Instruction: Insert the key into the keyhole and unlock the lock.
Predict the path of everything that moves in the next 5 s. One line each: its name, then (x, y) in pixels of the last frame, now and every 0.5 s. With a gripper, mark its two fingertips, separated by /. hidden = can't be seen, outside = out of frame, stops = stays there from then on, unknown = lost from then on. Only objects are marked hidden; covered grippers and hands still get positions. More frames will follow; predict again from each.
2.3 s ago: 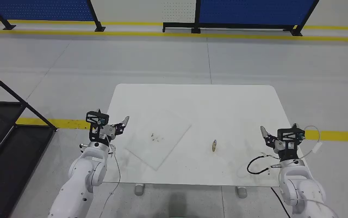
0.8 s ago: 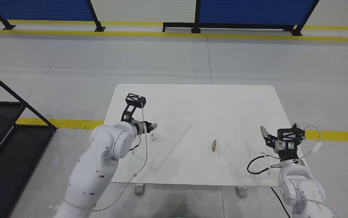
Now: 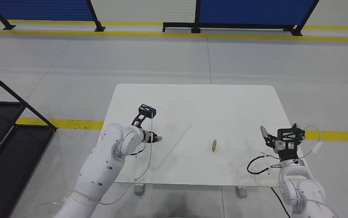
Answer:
clear acrylic plate: (158, 137) (158, 137) (158, 137) (158, 137) (158, 137) (158, 137) (156, 138) (151, 137) (149, 140) (149, 144) (150, 145)
robot's left gripper: (137, 127)/(163, 139) (141, 131)/(161, 142) (147, 134)/(156, 139) (149, 135)/(154, 138) (151, 135)/(155, 137) (151, 135)/(154, 136) (150, 134)/(150, 135) (146, 133)/(147, 133) (138, 136)/(138, 136) (142, 143)/(143, 144) (146, 143)/(146, 143)

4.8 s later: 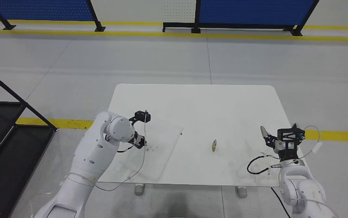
small silver key: hidden hidden hidden hidden (151, 135) (153, 137) (158, 141) (153, 142) stops
clear acrylic plate: (151, 146) (149, 143) (147, 139) (144, 135) stops
robot's left gripper: (145, 144)/(145, 144) (150, 138)/(150, 138) (149, 133)/(149, 133) (138, 132)/(138, 132) (144, 130)/(144, 130) (157, 139)/(158, 139) (157, 141)/(157, 141) (151, 142)/(151, 142) stops
robot's right gripper: (257, 128)/(294, 125) (257, 128)/(294, 125) (257, 128)/(294, 125) (257, 128)/(294, 125) (257, 128)/(294, 125) (257, 128)/(294, 125) (257, 128)/(294, 125) (257, 128)/(294, 125) (247, 132)/(281, 126) (217, 142)/(245, 127) (206, 141)/(233, 127)

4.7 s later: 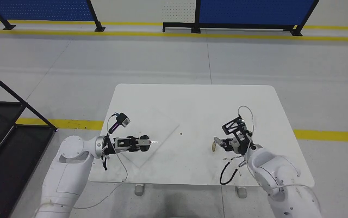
brass padlock: (214, 146) (214, 146) (214, 146) (214, 146) (214, 146) (214, 146) (214, 146) (214, 146) (215, 146) (215, 145) (215, 138)
robot's right gripper: (211, 141)/(239, 124) (204, 142)/(232, 131) (201, 145)/(229, 136) (201, 144)/(229, 136) (200, 146)/(228, 139) (201, 149)/(228, 142) (201, 147)/(223, 145) (205, 145)/(218, 145) (205, 148)/(219, 147) (212, 146)/(213, 146) (211, 139)/(212, 139)

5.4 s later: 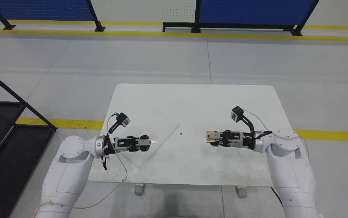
small silver key: (153, 142) (153, 142) (153, 142) (155, 141) (160, 140) (166, 139) (173, 137) (180, 135) (186, 133) (190, 133) (193, 133)
brass padlock: (213, 136) (212, 135) (210, 133) (207, 132) stops
robot's left gripper: (151, 142)/(151, 142) (151, 142)/(151, 142) (151, 142)/(151, 142) (151, 142)/(151, 142) (151, 142)/(151, 142) (162, 141)/(162, 141) (176, 135)/(176, 135) (184, 134)/(184, 133) (185, 134)/(185, 134) (190, 133)/(190, 133) (191, 133)/(192, 133)
robot's right gripper: (208, 137)/(208, 137) (208, 136)/(207, 136) (206, 133)/(206, 134) (201, 132)/(201, 132) stops

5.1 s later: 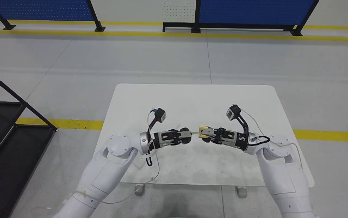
small silver key: (194, 133) (194, 132) (190, 132) (188, 130) (187, 132) (183, 136) (182, 136) (182, 135) (182, 134) stops
robot's left gripper: (192, 133)/(192, 133) (193, 133)/(193, 133) (189, 132)/(189, 132) (186, 130)/(186, 130) (186, 132)/(186, 132) (182, 137)/(182, 137) (181, 139)/(181, 139) (182, 136)/(182, 137) (180, 136)/(180, 137) (181, 133)/(181, 134) (178, 132)/(178, 132)

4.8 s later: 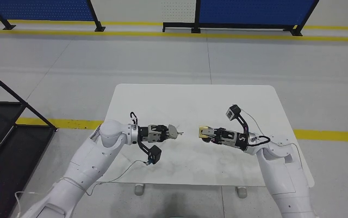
small silver key: (179, 134) (180, 134) (181, 134) (181, 134) (182, 137) (184, 138) (187, 136) (189, 135) stops
robot's left gripper: (178, 134)/(178, 134) (178, 131)/(178, 131) (179, 135)/(179, 135) (180, 134)/(180, 134) (180, 138)/(180, 138) (183, 138)/(183, 138) (186, 136)/(186, 136) (187, 136)/(187, 136) stops
robot's right gripper: (201, 132)/(201, 132) (201, 132)/(201, 132) (201, 132)/(201, 132) (201, 132)/(201, 132) (197, 138)/(197, 138) (197, 135)/(197, 135) stops

